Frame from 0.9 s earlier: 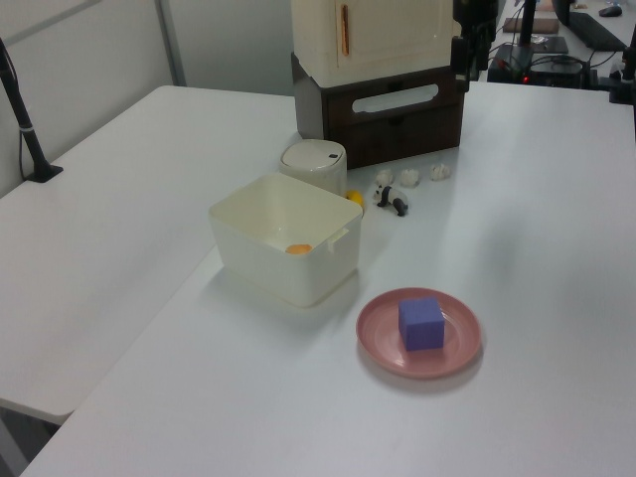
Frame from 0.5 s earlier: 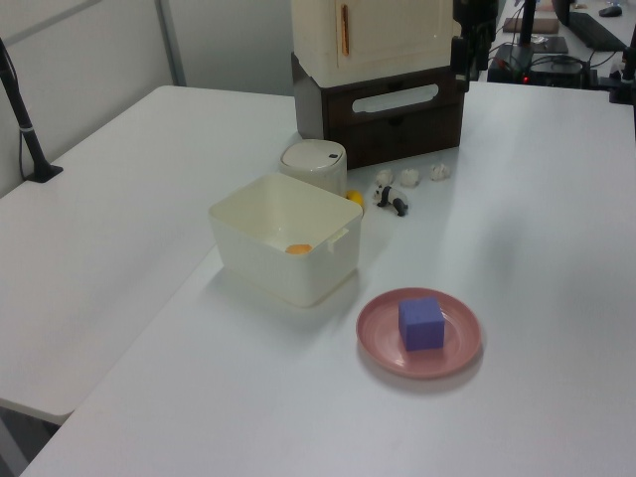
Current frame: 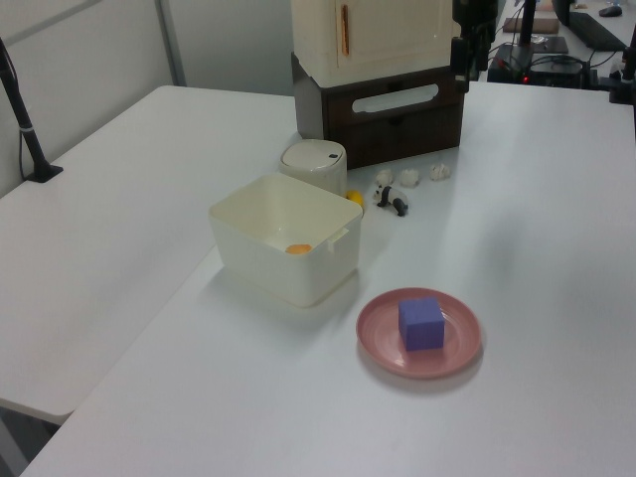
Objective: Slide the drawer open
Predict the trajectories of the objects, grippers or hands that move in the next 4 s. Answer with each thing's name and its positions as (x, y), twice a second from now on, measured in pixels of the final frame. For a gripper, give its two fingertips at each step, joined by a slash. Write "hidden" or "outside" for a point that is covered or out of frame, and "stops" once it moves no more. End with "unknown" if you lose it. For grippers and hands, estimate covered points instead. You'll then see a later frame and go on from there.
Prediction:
dark brown drawer with white handle: (395, 99) (395, 99) (395, 99) (395, 99) (395, 99) (395, 100) (397, 103) (403, 111) (403, 111)
gripper: (480, 69)/(463, 89) (477, 70)/(460, 91) (453, 70)/(455, 91) (420, 89)/(424, 113) (405, 93)/(407, 115) (403, 95)/(404, 111) (399, 109)/(400, 118) (404, 125)/(406, 135) (418, 121)/(416, 136)

